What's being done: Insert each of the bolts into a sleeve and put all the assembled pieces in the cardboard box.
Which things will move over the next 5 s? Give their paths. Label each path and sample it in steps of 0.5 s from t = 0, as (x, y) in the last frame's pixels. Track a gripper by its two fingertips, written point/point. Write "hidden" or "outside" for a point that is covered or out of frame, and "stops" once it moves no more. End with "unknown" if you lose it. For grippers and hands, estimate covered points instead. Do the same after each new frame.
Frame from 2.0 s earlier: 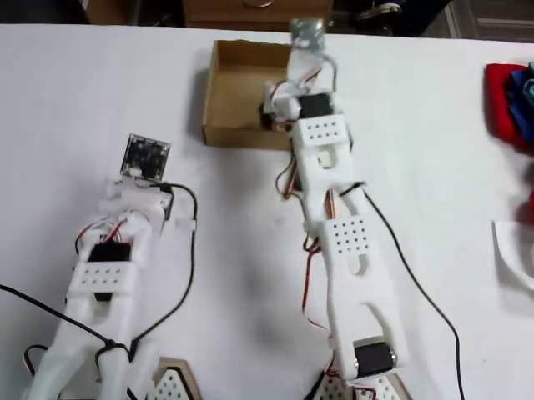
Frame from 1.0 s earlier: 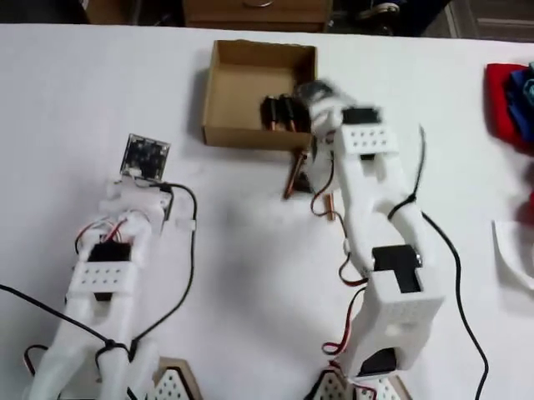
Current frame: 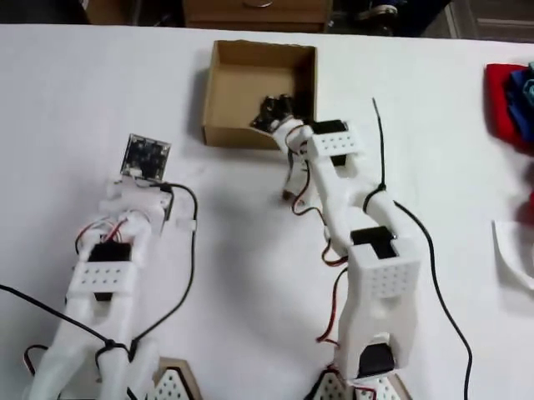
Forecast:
left gripper: (149, 215)/(159, 217) (149, 215)/(159, 217) (141, 217)/(151, 218) (115, 222)/(126, 221) (129, 214)/(141, 214) (143, 206)/(157, 208) (227, 172)/(242, 176) (268, 172)/(284, 176) (279, 166)/(298, 172) (285, 165)/(304, 172) (285, 165)/(301, 172)
right gripper: (300, 194)/(313, 179) (297, 197)/(308, 184) (278, 216)/(288, 205) (272, 221)/(282, 211) (310, 195)/(321, 187) (348, 168)/(360, 163) (395, 222)/(409, 220) (414, 253)/(428, 252) (416, 258)/(431, 258) stops

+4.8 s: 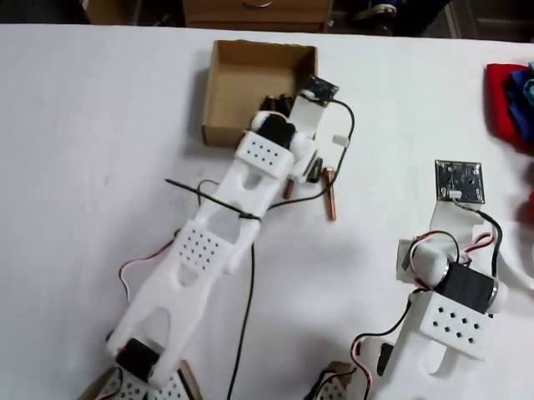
copper bolt: (294, 174) hidden hidden hidden hidden (255, 222) hidden (250, 190) (249, 180) (254, 130) (257, 118)
black sleeve: hidden hidden hidden hidden hidden hidden hidden hidden hidden (330, 185) (309, 173)
left gripper: (284, 165)/(303, 173) (286, 165)/(297, 170) (285, 164)/(295, 169) (283, 170)/(292, 176) (267, 197)/(276, 203) (255, 218)/(263, 224) (257, 211)/(266, 217) (256, 181)/(266, 186) (248, 167)/(259, 171) (245, 119)/(261, 123) (248, 105)/(266, 108)
right gripper: (416, 258)/(431, 258) (416, 258)/(431, 258) (416, 258)/(431, 258) (416, 258)/(431, 258) (416, 258)/(431, 258) (416, 258)/(431, 258) (416, 258)/(431, 258) (416, 258)/(431, 258) (394, 238)/(409, 237) (321, 188)/(338, 184) (299, 171)/(318, 168)

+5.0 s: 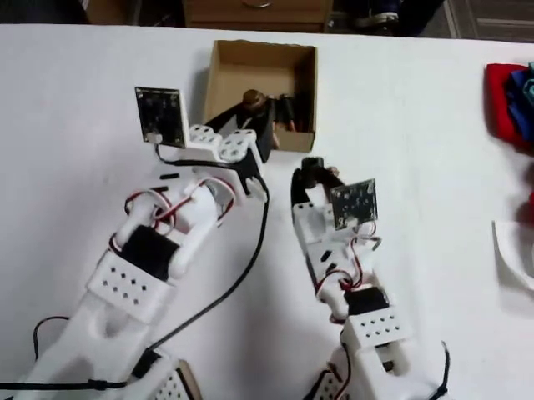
copper bolt: (257, 118) (270, 125) (283, 132) (293, 143) (298, 160) (302, 177) (290, 128) (277, 79) (268, 71) (262, 91) (257, 106)
black sleeve: (309, 173) (305, 174) (302, 176) (300, 177) (301, 177) (301, 177) (289, 127) (277, 76) (268, 68) (262, 88) (257, 104)
left gripper: (248, 105)/(266, 108) (261, 111)/(278, 116) (274, 117)/(290, 124) (282, 127)/(300, 135) (285, 143)/(307, 152) (288, 158)/(314, 168) (226, 166)/(247, 172) (165, 173)/(180, 175) (140, 176)/(153, 177) stops
right gripper: (299, 171)/(318, 168) (295, 173)/(314, 169) (292, 175)/(310, 170) (290, 176)/(308, 171) (291, 176)/(309, 171) (291, 177)/(310, 172) (280, 127)/(298, 123) (269, 77)/(285, 74) (261, 70)/(276, 67) (255, 91)/(270, 88) (250, 107)/(266, 105)

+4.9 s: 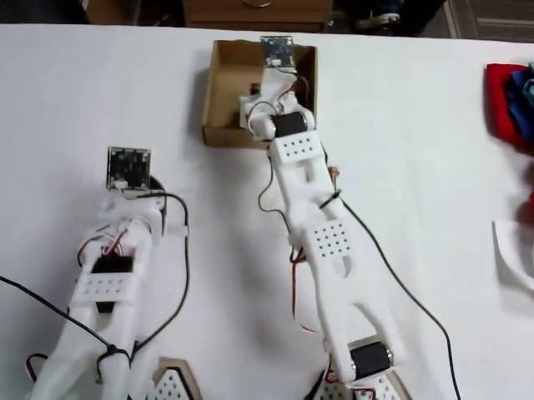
black sleeve: hidden hidden (318, 170) (320, 169) (323, 167) (325, 166) (395, 138) hidden hidden hidden hidden
left gripper: (140, 176)/(153, 177) (140, 176)/(153, 177) (140, 176)/(153, 177) (140, 176)/(153, 177) (140, 176)/(153, 177) (140, 176)/(153, 177) (157, 199)/(171, 202) (274, 188)/(290, 193) (321, 185)/(341, 188) (329, 190)/(348, 195) (334, 190)/(345, 193)
right gripper: (250, 107)/(264, 105) (264, 108)/(283, 105) (300, 110)/(320, 107) (306, 128)/(324, 126) (312, 147)/(328, 146) (319, 165)/(333, 165) (388, 134)/(404, 138) (456, 193)/(471, 200) (465, 214)/(480, 223) (476, 221)/(490, 230) (476, 221)/(490, 230)

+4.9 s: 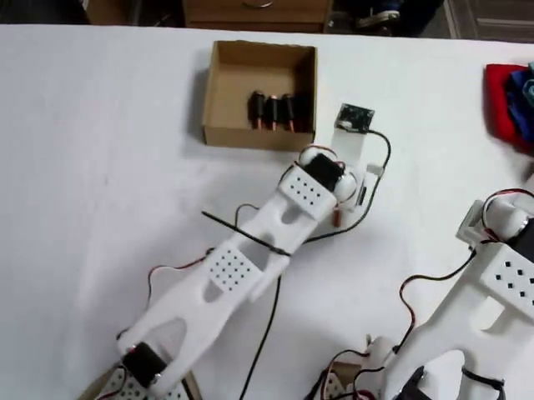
copper bolt: (338, 199) hidden hidden hidden (203, 220) hidden (210, 166) (233, 156) (262, 144) (283, 142) (299, 146)
black sleeve: hidden hidden hidden hidden hidden hidden (406, 208) (369, 196) (324, 182) (306, 178) (308, 181)
left gripper: (332, 190)/(345, 193) (313, 185)/(322, 190) (247, 204)/(256, 210) (210, 214)/(222, 222) (206, 206)/(222, 218) (203, 192)/(213, 198) (207, 160)/(218, 164) (228, 142)/(243, 147) (253, 129)/(272, 137) (273, 127)/(293, 135) (289, 131)/(309, 139)
right gripper: (476, 221)/(490, 230) (476, 221)/(490, 230) (470, 217)/(484, 226) (455, 210)/(470, 217) (437, 202)/(452, 208) (440, 204)/(455, 210) (404, 203)/(423, 207) (359, 191)/(379, 192) (314, 177)/(333, 174) (296, 172)/(316, 168) (298, 175)/(317, 171)

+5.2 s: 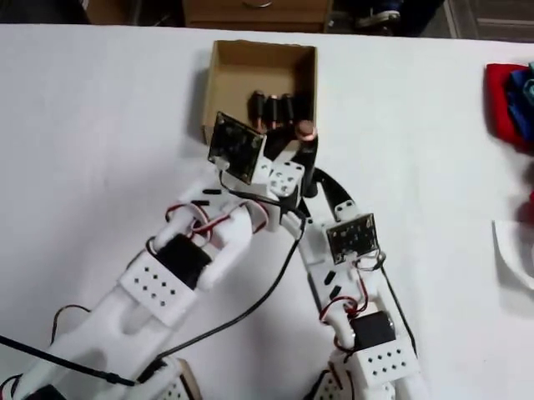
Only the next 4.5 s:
copper bolt: (305, 148) (308, 151) (309, 158) (309, 164) (312, 169) (322, 152) (304, 79) (261, 68) (242, 100) (241, 107)
black sleeve: (309, 182) (310, 180) (311, 175) (312, 171) (314, 172) (322, 153) (304, 78) (261, 66) hidden hidden
left gripper: (295, 132)/(315, 141) (297, 134)/(318, 143) (298, 138)/(319, 148) (294, 144)/(314, 156) (272, 137)/(292, 146) (191, 150)/(213, 153) (131, 194)/(152, 194) (119, 214)/(140, 213) stops
right gripper: (299, 176)/(318, 172) (300, 174)/(319, 171) (301, 170)/(321, 166) (302, 164)/(321, 160) (303, 164)/(323, 160) (312, 145)/(333, 142) (295, 74)/(313, 73) (253, 66)/(269, 64) (235, 99)/(249, 96) (234, 106)/(249, 103)

